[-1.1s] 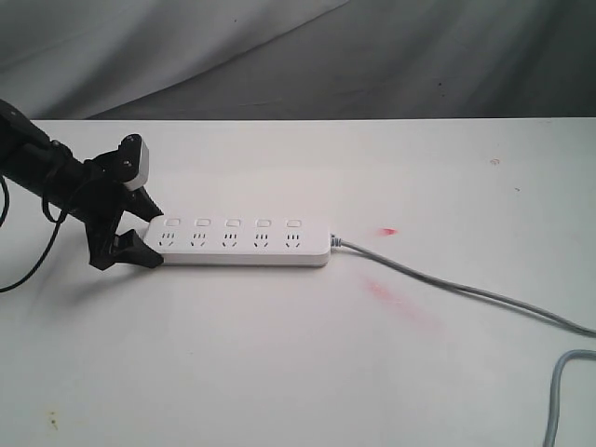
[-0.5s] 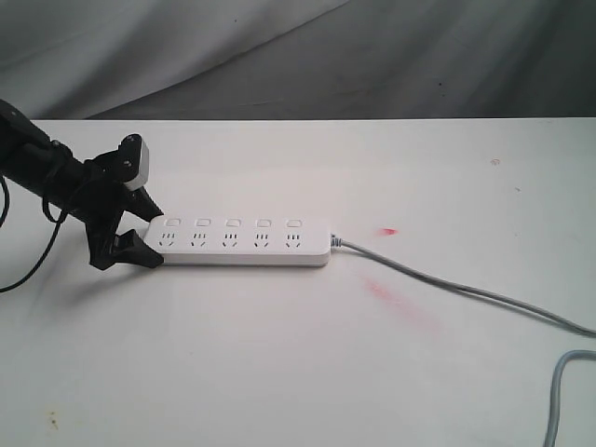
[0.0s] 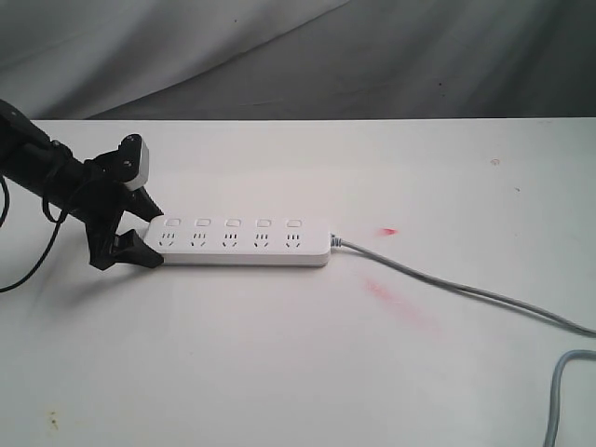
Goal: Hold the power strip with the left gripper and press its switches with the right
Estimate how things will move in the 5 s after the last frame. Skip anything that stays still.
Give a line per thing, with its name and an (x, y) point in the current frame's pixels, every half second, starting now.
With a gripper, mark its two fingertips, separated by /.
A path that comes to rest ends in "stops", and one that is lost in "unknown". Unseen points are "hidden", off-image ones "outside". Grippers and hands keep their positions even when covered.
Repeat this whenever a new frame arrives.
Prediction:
robot's left gripper: (162, 221)/(160, 263) (162, 221)/(160, 263) (162, 221)/(160, 263) (163, 220)/(162, 261) (169, 216)/(171, 258) (163, 199)/(162, 254) (109, 135)/(142, 166) (103, 65)/(104, 65) (26, 19)/(26, 19) outside outside

